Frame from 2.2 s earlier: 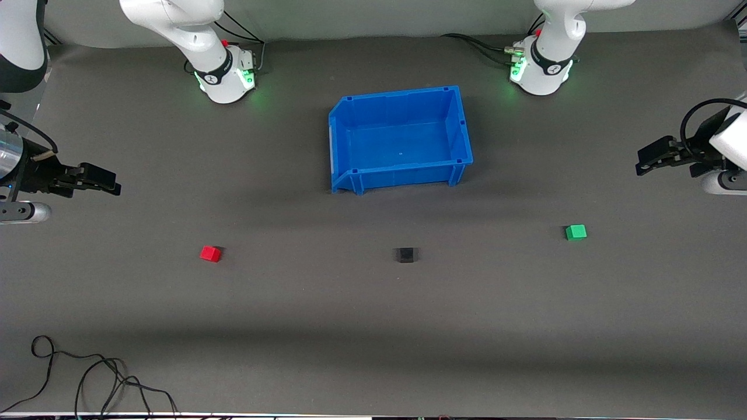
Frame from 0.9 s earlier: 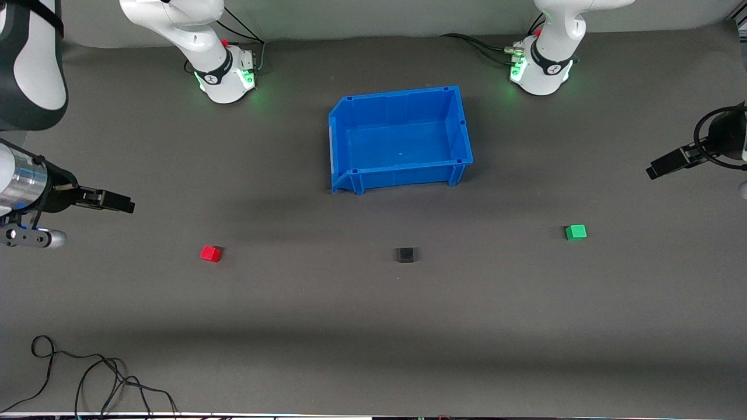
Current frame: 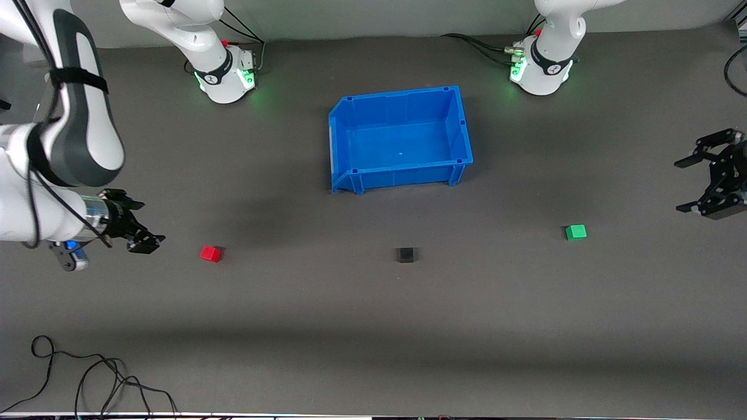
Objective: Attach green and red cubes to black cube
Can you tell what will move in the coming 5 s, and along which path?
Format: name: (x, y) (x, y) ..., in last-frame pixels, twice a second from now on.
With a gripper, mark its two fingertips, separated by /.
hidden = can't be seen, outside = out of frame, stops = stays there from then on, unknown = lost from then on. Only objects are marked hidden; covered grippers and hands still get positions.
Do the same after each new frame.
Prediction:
green cube: (575, 232) (575, 232) (575, 232) (575, 232) (575, 232) (575, 232) (577, 235) (563, 249) (514, 263) (459, 264) (431, 260)
robot's left gripper: (679, 208)/(677, 168) (638, 229)/(629, 193) (605, 243)/(599, 210) (593, 243)/(587, 214) (590, 246)/(581, 217) (584, 245)/(576, 218) (577, 239)/(574, 228) (573, 261)/(570, 249) (509, 267)/(508, 255) (455, 276)/(455, 263) (429, 269)/(429, 257)
robot's right gripper: (143, 208)/(162, 239) (170, 221)/(188, 248) (179, 239)/(205, 255) (177, 246)/(204, 259) (180, 249)/(208, 261) (198, 257)/(225, 267) (201, 257)/(223, 266) (199, 257)/(221, 264) (200, 254)/(224, 261) (201, 256)/(219, 260) (205, 257)/(217, 261)

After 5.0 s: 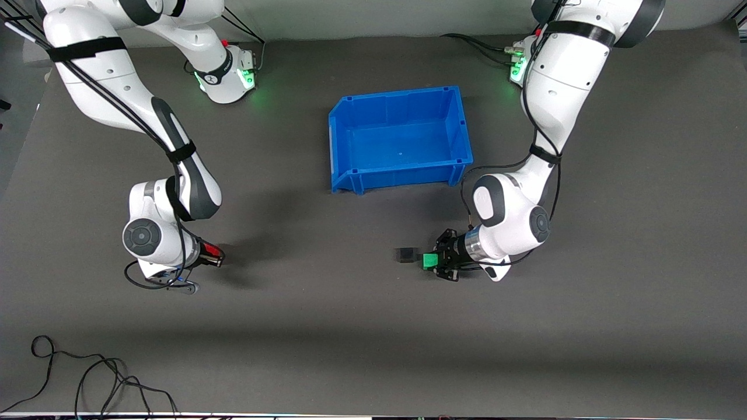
red cube: (211, 251) (277, 248) (325, 255) (358, 261) (373, 261) stops
green cube: (431, 260) (422, 256) (415, 259) (404, 257) stops
black cube: (406, 254) (408, 256) (400, 261) (389, 259) stops
robot's left gripper: (429, 269)/(429, 257) (421, 263)/(420, 251) (415, 267)/(413, 255) (403, 265)/(401, 253) (399, 268)/(395, 248) (425, 287)/(420, 256) (510, 289)/(514, 256) (586, 257)/(602, 227) (611, 222)/(644, 203) (610, 195)/(656, 196) (626, 183)/(675, 186)
robot's right gripper: (205, 258)/(217, 261) (271, 250)/(280, 259) (322, 254)/(327, 266) (353, 260)/(356, 273) (367, 259)/(370, 272) (367, 256)/(370, 274) (353, 257)/(360, 289) (289, 250)/(307, 279) (212, 230)/(236, 253) (146, 230)/(175, 247) (118, 211)/(153, 219)

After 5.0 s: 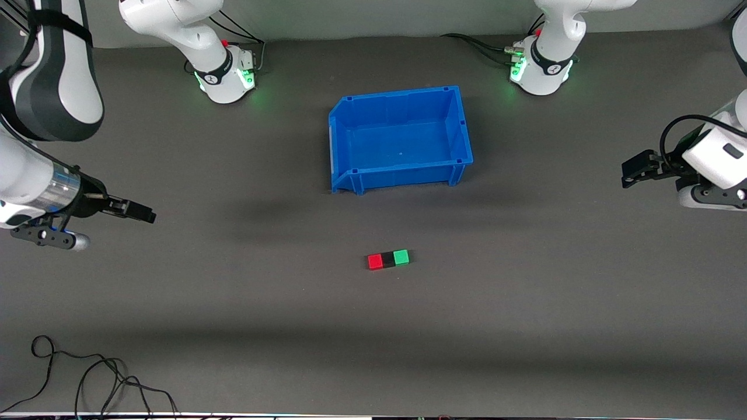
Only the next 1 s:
robot's right gripper: (119, 211)/(153, 219) (104, 210)/(143, 211) (109, 208)/(149, 207)

